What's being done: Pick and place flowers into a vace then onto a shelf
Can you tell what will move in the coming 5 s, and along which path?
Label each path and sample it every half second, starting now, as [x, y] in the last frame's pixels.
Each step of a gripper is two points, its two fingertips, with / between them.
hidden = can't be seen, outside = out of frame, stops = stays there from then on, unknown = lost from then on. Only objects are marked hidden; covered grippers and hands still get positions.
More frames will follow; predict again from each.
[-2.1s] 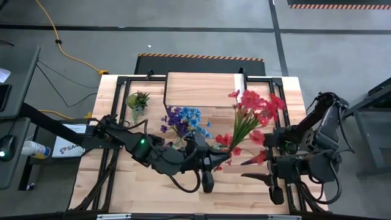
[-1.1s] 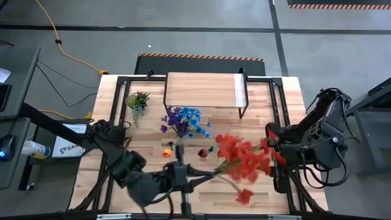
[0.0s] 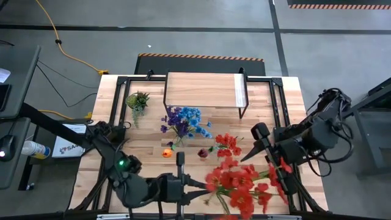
red flower bouquet: [241, 186] [247, 181] [254, 175] [258, 167] [259, 162] [253, 155] [253, 147] [269, 129] [272, 135] [268, 155] [270, 157]
robot's left gripper: [214, 186]/[215, 190] [224, 177]/[224, 181] [225, 176]/[225, 179] [229, 169]/[229, 172] [229, 167]/[230, 171] [229, 165]/[230, 169] [227, 158]/[229, 176] [222, 165]/[222, 188] [212, 181]/[211, 205] [197, 177]/[201, 199] [186, 170]/[193, 187]
robot's right gripper: [246, 177]/[239, 162] [234, 177]/[227, 163] [232, 174]/[225, 160] [229, 177]/[222, 163] [226, 171]/[222, 161] [222, 161]/[221, 160] [222, 156]/[222, 156] [239, 140]/[239, 140] [247, 145]/[247, 145] [255, 162]/[255, 162] [256, 155]/[256, 155]

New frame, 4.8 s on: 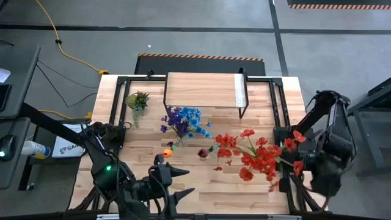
red flower bouquet: [268, 158] [272, 156] [267, 159] [262, 164] [256, 171] [241, 181] [233, 184] [226, 177] [223, 170] [221, 165] [220, 159]
robot's left gripper: [190, 173]/[195, 191] [186, 171]/[192, 188] [185, 171]/[190, 189] [184, 170]/[190, 187] [184, 171]/[189, 189] [183, 173]/[188, 190] stops
robot's right gripper: [254, 158]/[254, 158] [256, 155]/[256, 155] [255, 145]/[255, 144] [244, 163]/[244, 163] [241, 167]/[241, 167] [232, 175]/[232, 175] [228, 176]/[228, 176] [225, 170]/[225, 170] [221, 162]/[221, 162] [218, 161]/[218, 161] [218, 154]/[218, 154]

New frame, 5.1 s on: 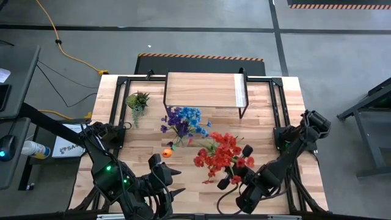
red flower bouquet: [220, 158] [219, 155] [218, 151] [217, 149] [217, 149] [217, 149] [217, 148] [216, 148] [217, 151] [217, 152] [214, 155]
robot's left gripper: [181, 173]/[186, 190] [176, 176]/[180, 193] [172, 175]/[176, 191] stops
robot's right gripper: [217, 152]/[217, 152] [216, 147]/[216, 147] [215, 148]/[215, 148] [214, 145]/[214, 145] [215, 144]/[215, 144] [215, 145]/[215, 145] [214, 147]/[215, 145] [214, 146]/[215, 144] [214, 147]/[218, 142] [216, 148]/[220, 142] [217, 155]/[221, 146]

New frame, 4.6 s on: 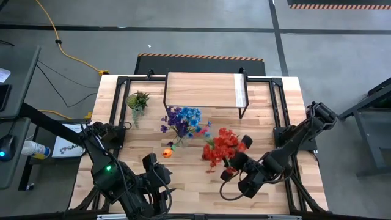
red flower bouquet: [217, 152] [214, 155] [211, 159] [209, 160] [209, 159] [208, 159] [208, 158] [209, 158] [209, 157] [211, 157] [213, 157]
robot's right gripper: [216, 149]/[221, 143] [217, 156]/[221, 147] [217, 156]/[221, 147] [215, 159]/[218, 149] [214, 158]/[218, 149] [213, 160]/[216, 150] [213, 159]/[216, 149] [214, 156]/[216, 150] [216, 153]/[216, 152] [218, 152]/[218, 152] [219, 153]/[219, 152]

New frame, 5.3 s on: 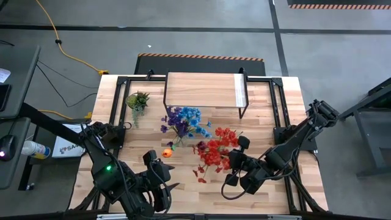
robot's left gripper: [174, 168]/[179, 185] [174, 168]/[180, 185] [174, 168]/[180, 185] [174, 168]/[180, 185] [175, 167]/[180, 184] [175, 167]/[180, 184] [175, 167]/[180, 184] [176, 168]/[181, 184] [170, 184]/[175, 200] [164, 199]/[171, 213] [166, 201]/[174, 214]
robot's right gripper: [219, 156]/[220, 154] [219, 161]/[221, 156] [222, 166]/[223, 160] [223, 165]/[224, 160] [228, 167]/[228, 161] [231, 167]/[231, 161] [235, 166]/[235, 160] [246, 171]/[246, 166] [256, 181]/[257, 176] stops

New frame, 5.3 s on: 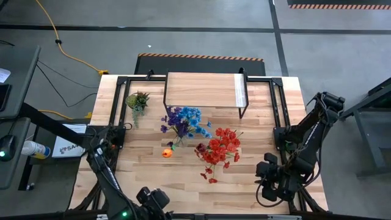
robot's right gripper: [255, 182]/[256, 177] [251, 177]/[251, 171] [242, 168]/[244, 157] [235, 169]/[238, 158] [237, 173]/[239, 162] [234, 172]/[237, 158] [228, 168]/[233, 152] [226, 160]/[233, 144] [222, 163]/[229, 148] [217, 156]/[226, 142] [213, 153]/[222, 140]

